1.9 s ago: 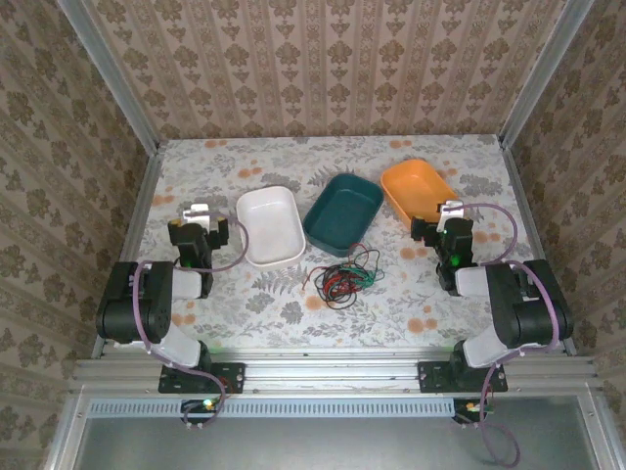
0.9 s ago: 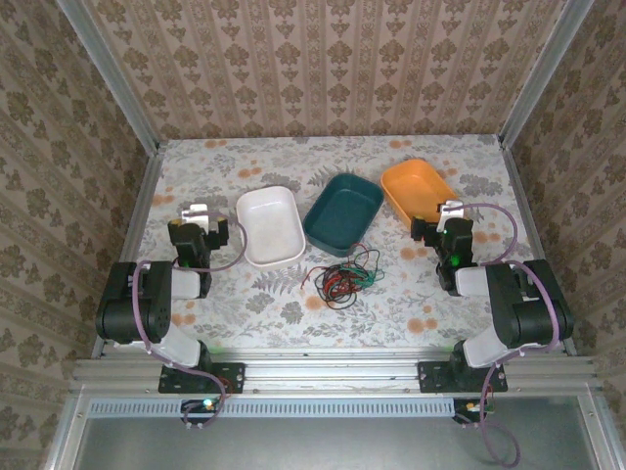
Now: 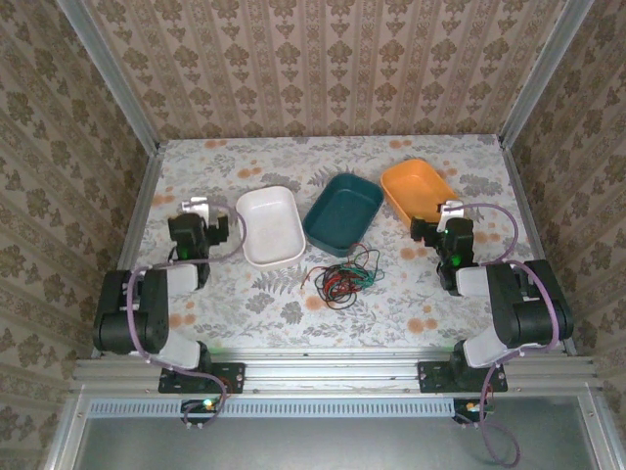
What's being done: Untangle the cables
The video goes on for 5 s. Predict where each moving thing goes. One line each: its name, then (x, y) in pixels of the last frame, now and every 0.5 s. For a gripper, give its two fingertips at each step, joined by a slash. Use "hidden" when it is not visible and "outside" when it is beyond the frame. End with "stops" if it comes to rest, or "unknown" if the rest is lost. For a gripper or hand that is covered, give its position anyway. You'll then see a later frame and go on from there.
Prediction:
green cable: (362, 275) (362, 275) (362, 275) (362, 275) (362, 275) (362, 275) (369, 267) (381, 257) (374, 257) stops
green cable: (362, 276) (362, 276) (362, 276) (362, 276) (362, 276) (362, 276) (363, 269) (368, 263) stops
green cable: (364, 276) (364, 276) (364, 276) (364, 276) (364, 276) (363, 276) (364, 270) (367, 264) stops
red cable: (337, 280) (337, 280) (337, 280) (337, 280) (338, 280) (338, 280) (345, 277) (353, 274) stops
robot's left gripper: (183, 217)/(217, 216) (236, 201)/(272, 207) (310, 236)/(338, 256) (329, 253)/(353, 275) (331, 258)/(351, 277) (334, 262)/(350, 278) (345, 270)/(345, 270) (351, 266)/(352, 267) (347, 270)/(348, 271) stops
robot's right gripper: (420, 217)/(454, 218) (403, 189)/(439, 190) (369, 250)/(395, 245) (363, 256)/(386, 252) (378, 269)/(395, 269) (377, 274)/(382, 274) (394, 255)/(395, 255) (418, 242)/(419, 242) (453, 239)/(454, 239) (426, 235)/(431, 238) (378, 248)/(388, 252)

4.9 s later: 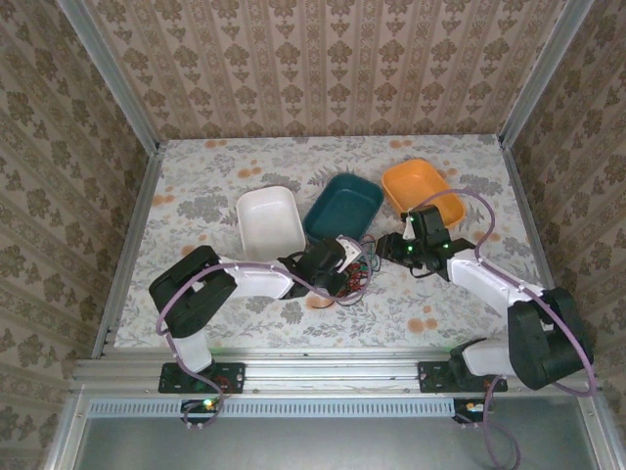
green cable: (370, 258) (375, 256) (391, 252) (398, 251) (446, 243) (461, 238) (430, 221) (397, 218) (368, 236) (358, 244) (357, 243)
green cable: (368, 261) (369, 260) (375, 259) (373, 261) (370, 268) (376, 278) stops
red cable: (351, 274) (352, 275) (357, 277) (352, 278) (342, 276) (339, 274) stops
robot's left gripper: (345, 270)/(346, 271) (345, 271)/(346, 272) (354, 269)/(355, 270) (350, 272)/(351, 273) (329, 266)/(330, 267) (326, 266)/(327, 267) (329, 267)/(331, 269) (324, 231)/(341, 243) (351, 232)/(361, 242) stops
robot's right gripper: (379, 249)/(390, 253) (384, 249)/(385, 249) (435, 232)/(435, 233) (446, 234)/(446, 234) (480, 242)/(481, 242) (492, 237)/(493, 238) (464, 215)/(465, 216) (413, 210)/(414, 210) (386, 222)/(387, 222) (379, 227)/(380, 227) (378, 225)/(379, 225)

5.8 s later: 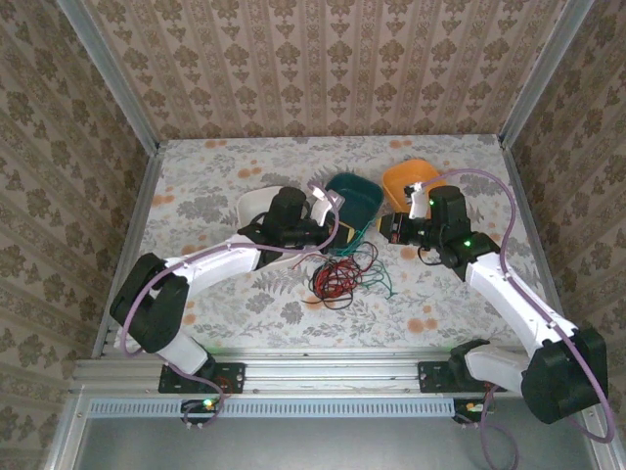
green cable: (355, 241) (378, 218) (398, 197) (410, 186) (408, 195) (413, 202) stops
green cable: (376, 278) (376, 278) (376, 278) (376, 278) (376, 278) (376, 278) (376, 278) (376, 278) (376, 278) (376, 278) (384, 266)
green cable: (371, 274) (371, 274) (371, 274) (371, 274) (371, 274) (371, 274) (371, 274) (371, 274) (371, 274) (371, 274) (379, 265)
robot's left gripper: (353, 232)/(353, 232) (346, 242)/(346, 242) (318, 233)/(333, 239) (310, 225)/(328, 231) (313, 229)/(331, 234) (317, 230)/(336, 237) (335, 238)/(353, 250) (345, 247)/(363, 263) stops
robot's right gripper: (378, 223)/(379, 223) (392, 207)/(392, 207) (416, 194)/(417, 194) (438, 178)/(439, 179) (434, 190)/(436, 192) (434, 189)/(448, 203) (395, 241)/(412, 248) (385, 285)/(403, 288) (387, 296)/(400, 297) (395, 301)/(396, 301) (411, 288)/(411, 288)

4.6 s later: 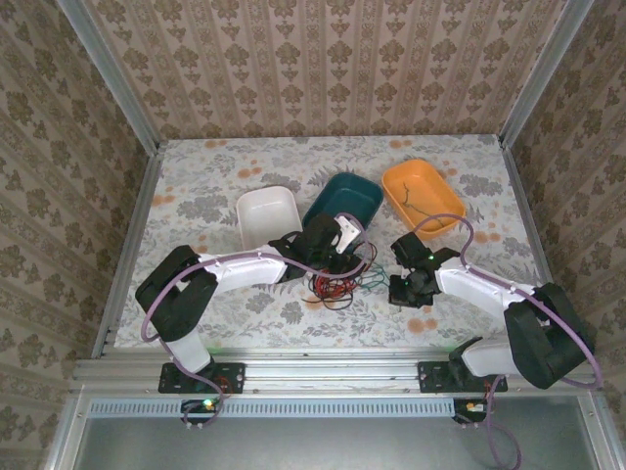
green cable: (376, 278) (386, 262) (384, 255) (381, 254) (378, 249) (380, 244) (382, 239) (386, 237) (397, 224) (417, 189) (428, 180)
green cable: (371, 274) (381, 262) (377, 254) (374, 254) (369, 250) (371, 256) (373, 262) stops
robot's left gripper: (344, 247)/(361, 263) (344, 247)/(361, 263) (332, 242)/(350, 256) (328, 240)/(345, 253) (334, 241)/(340, 245) (342, 247)/(343, 248) (345, 244)/(346, 244) (349, 244)/(350, 244) (370, 239)/(377, 247) (317, 220)/(338, 228) (320, 225)/(341, 233)
robot's right gripper: (397, 302)/(398, 302) (412, 285)/(413, 285) (406, 273)/(407, 274) (402, 278)/(402, 278) (398, 273)/(399, 273) (391, 272)/(407, 277) (400, 263)/(417, 269) (399, 263)/(400, 263) (384, 258)/(385, 258) (420, 221)/(421, 222) (439, 206)/(439, 207)

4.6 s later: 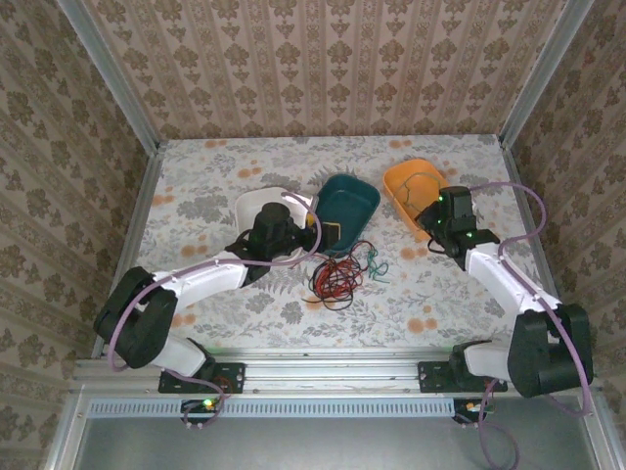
green cable: (373, 262) (373, 262) (373, 262) (373, 262) (373, 261) (383, 248) (382, 239) (374, 238) (375, 236) (383, 232) (388, 229)
robot's left gripper: (317, 218)/(338, 226) (321, 226)/(342, 235) (327, 223)/(349, 232) (338, 234)/(359, 246) (336, 234)/(358, 246) (337, 235)/(358, 247) (343, 227)/(358, 237) (359, 230)/(368, 238) (365, 235)/(366, 236) (357, 243)/(358, 244) (345, 241)/(346, 241)
robot's right gripper: (427, 216)/(427, 216) (438, 206)/(438, 207) (427, 190)/(436, 204) (405, 225)/(419, 235) (376, 278)/(390, 282) (384, 275)/(385, 275) (387, 261)/(387, 261) (378, 259)/(379, 260) (378, 258)/(379, 258) (416, 241)/(417, 241) (438, 243)/(439, 244)

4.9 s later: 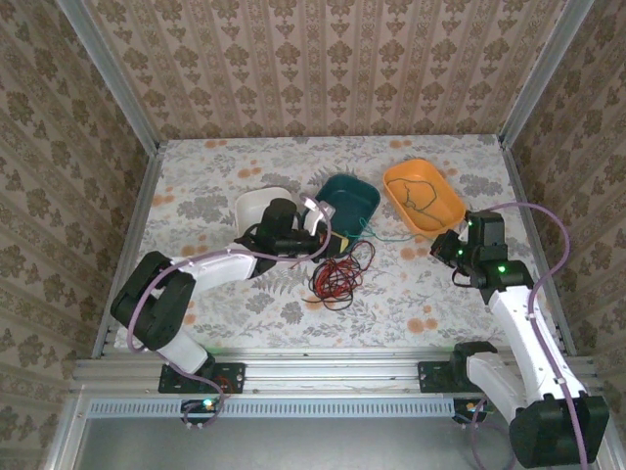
green cable: (385, 233) (400, 214) (415, 196) (418, 191) (417, 195) stops
black cable: (339, 275) (339, 275) (339, 275) (339, 275) (339, 275) (339, 275) (339, 275) (344, 268) (356, 231) (366, 189) (372, 133)
red cable: (337, 278) (337, 278) (337, 278) (337, 278) (337, 278) (337, 278) (337, 278) (338, 278) (341, 278) (345, 277) (351, 274)
robot's left gripper: (346, 241)/(346, 242) (345, 230)/(358, 241) (321, 219)/(338, 226) (319, 222)/(339, 229) (326, 239)/(346, 248) (327, 248)/(346, 262) (324, 250)/(343, 264) (322, 249)/(341, 264) (322, 250)/(342, 265) (318, 254)/(339, 270) (316, 256)/(337, 271)
robot's right gripper: (437, 243)/(438, 243) (434, 238)/(434, 238) (446, 218)/(447, 219) (439, 205)/(450, 216) (379, 247)/(392, 249) (353, 259)/(365, 260) (350, 260)/(353, 261) (369, 240)/(370, 240) (393, 195)/(393, 195) (409, 127)/(410, 127) (423, 49)/(424, 49)

